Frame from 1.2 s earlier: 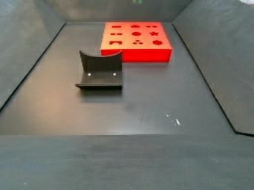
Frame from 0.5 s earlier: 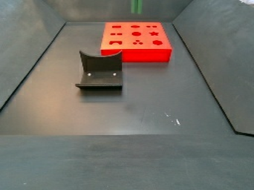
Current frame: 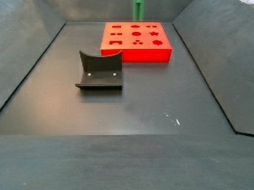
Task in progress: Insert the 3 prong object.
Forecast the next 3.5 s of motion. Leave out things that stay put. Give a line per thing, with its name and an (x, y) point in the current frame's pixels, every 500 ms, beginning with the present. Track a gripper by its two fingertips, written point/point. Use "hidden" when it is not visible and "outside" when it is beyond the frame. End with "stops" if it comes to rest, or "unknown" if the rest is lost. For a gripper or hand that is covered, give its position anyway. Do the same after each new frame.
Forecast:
green three-prong peg: (139, 8) (139, 9) (136, 11) (135, 14) (138, 18) (138, 22) (138, 26) (138, 29)
robot gripper: outside outside outside outside (131, 5)/(146, 3) (131, 10)/(145, 8) (130, 17)/(145, 15) (130, 21)/(144, 19)

